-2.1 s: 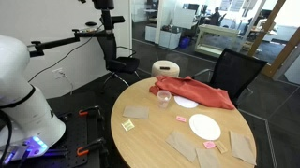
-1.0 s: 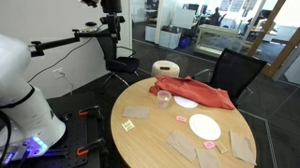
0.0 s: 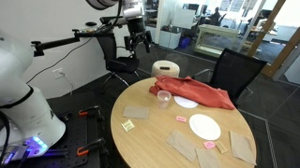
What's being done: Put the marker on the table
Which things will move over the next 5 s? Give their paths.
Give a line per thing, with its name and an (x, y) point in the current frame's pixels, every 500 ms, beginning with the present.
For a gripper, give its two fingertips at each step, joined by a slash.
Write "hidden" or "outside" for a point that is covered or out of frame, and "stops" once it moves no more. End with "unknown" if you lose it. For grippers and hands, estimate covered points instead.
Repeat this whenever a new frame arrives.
gripper: (136, 58)/(148, 53) (139, 62)/(152, 56) (140, 63)/(154, 57) (145, 69)/(159, 65) (151, 76)/(164, 72) (152, 81)/(165, 77) (152, 81)/(165, 77) (153, 85)/(165, 81) (156, 88)/(166, 84) (159, 91)/(167, 87) (162, 93)/(167, 91)

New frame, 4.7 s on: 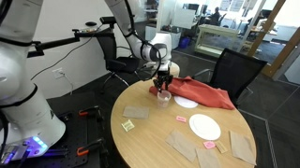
red and white marker: (164, 102) (164, 102) (164, 102) (164, 102) (164, 103) (164, 103) (164, 101) (164, 92) (165, 85) (166, 88) (166, 99)
gripper: (161, 92)/(167, 90) (162, 93)/(168, 91) (163, 95)/(168, 93) (164, 96)/(168, 94) (164, 99)/(169, 97) (165, 101)/(169, 100) (166, 99)/(168, 98) (165, 90)/(167, 89) (167, 78)/(169, 78) (168, 86)/(171, 85) (166, 100)/(170, 99)

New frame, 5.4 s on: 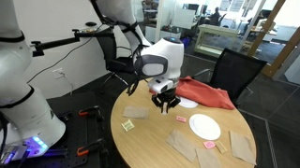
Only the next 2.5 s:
red and white marker: (165, 108) (162, 121) (163, 129) (160, 131) (156, 132) (154, 133)
gripper: (163, 111)/(167, 112) (160, 125)/(164, 126) (161, 133)/(165, 134) (161, 135)/(169, 137) (161, 123)/(178, 123) (157, 116)/(175, 116)

